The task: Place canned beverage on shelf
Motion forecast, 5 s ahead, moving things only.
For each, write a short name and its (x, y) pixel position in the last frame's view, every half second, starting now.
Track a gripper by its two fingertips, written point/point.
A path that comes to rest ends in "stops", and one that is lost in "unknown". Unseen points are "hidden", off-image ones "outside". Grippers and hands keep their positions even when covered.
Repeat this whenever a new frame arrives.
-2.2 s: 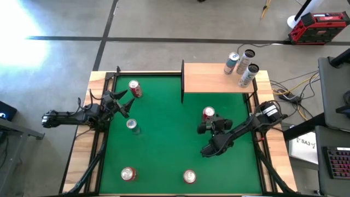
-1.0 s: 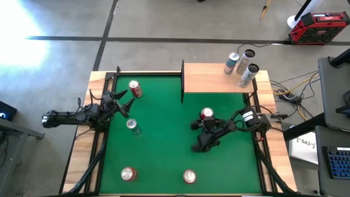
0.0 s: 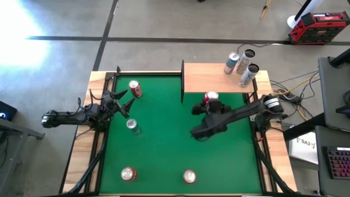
red Coca-Cola can: (210, 100) (216, 78) (215, 78) (215, 78) (214, 78) (215, 77) (216, 75) (216, 69) (215, 67) stops
robot's right gripper: (203, 99)/(213, 99) (210, 76)/(222, 78) (210, 72)/(222, 75) (210, 71)/(222, 74) (208, 76)/(221, 79) (208, 77)/(219, 79) (212, 72)/(222, 75) (212, 66)/(222, 70) (211, 63)/(221, 67) stops

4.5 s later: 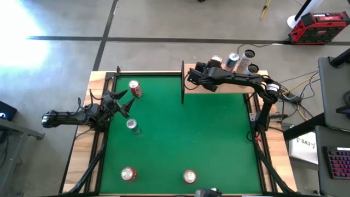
robot's right gripper: (209, 63)/(219, 66) (209, 63)/(219, 66) (209, 61)/(220, 65) (207, 64)/(219, 67) (208, 67)/(221, 70) (206, 79)/(219, 82) (203, 114)/(217, 112) (204, 141)/(218, 139) (195, 159)/(208, 155) (187, 171)/(196, 163) (185, 180)/(194, 168)

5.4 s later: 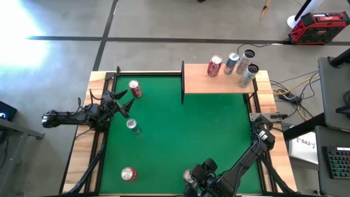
red can with blue lettering: (189, 176) (189, 176) (189, 176) (189, 174) (190, 166) (188, 145) (185, 124) (187, 115) (193, 112) stops
robot's right gripper: (185, 181)/(194, 168) (185, 187)/(195, 173) (184, 186)/(194, 172) (181, 179)/(191, 168) (185, 166)/(193, 159) (184, 135)/(194, 133) (181, 121)/(191, 121) (181, 115)/(191, 115) (183, 112)/(193, 112) (189, 111)/(199, 111) (186, 113)/(196, 111)

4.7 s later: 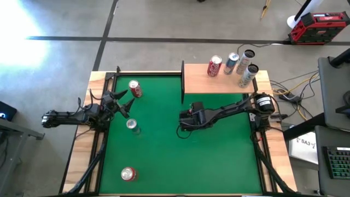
red can with blue lettering: (195, 113) (194, 114) (194, 114) (194, 114) (194, 114) (193, 114) (193, 114) (198, 100) (200, 84) (199, 74) (197, 69)
robot's right gripper: (187, 112)/(197, 111) (184, 113)/(197, 111) (186, 113)/(199, 111) (187, 116)/(200, 115) (185, 115)/(198, 115) (188, 115)/(198, 116) (189, 115)/(199, 116) (190, 106)/(200, 106) (196, 85)/(208, 85) (194, 73)/(205, 75) (191, 68)/(202, 70)

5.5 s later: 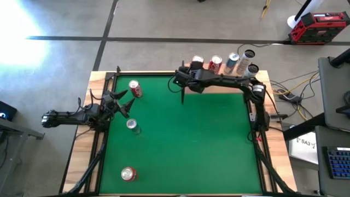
robot's right gripper: (192, 66)/(202, 68) (191, 66)/(201, 68) (192, 65)/(202, 66) (191, 65)/(202, 66) (189, 67)/(202, 68) (191, 74)/(205, 76) (193, 95)/(208, 95) (188, 120)/(202, 117) (171, 130)/(183, 124) (148, 134)/(158, 123) (138, 135)/(146, 122)

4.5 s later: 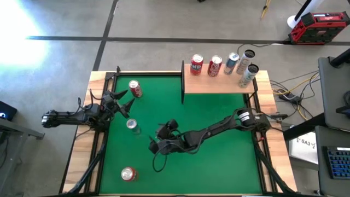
slim silver and teal can: (133, 126) (133, 126) (133, 126) (133, 126) (133, 126) (134, 126) (139, 125) (156, 125) (181, 123) (197, 120) (201, 115)
robot's right gripper: (148, 134)/(158, 123) (138, 135)/(146, 122) (134, 131)/(140, 118) (132, 129)/(136, 116) (132, 128)/(135, 116) (133, 126)/(135, 119) (136, 124)/(139, 118) (153, 126)/(158, 121) (179, 125)/(185, 122) (195, 124)/(201, 123) (200, 123)/(204, 122)

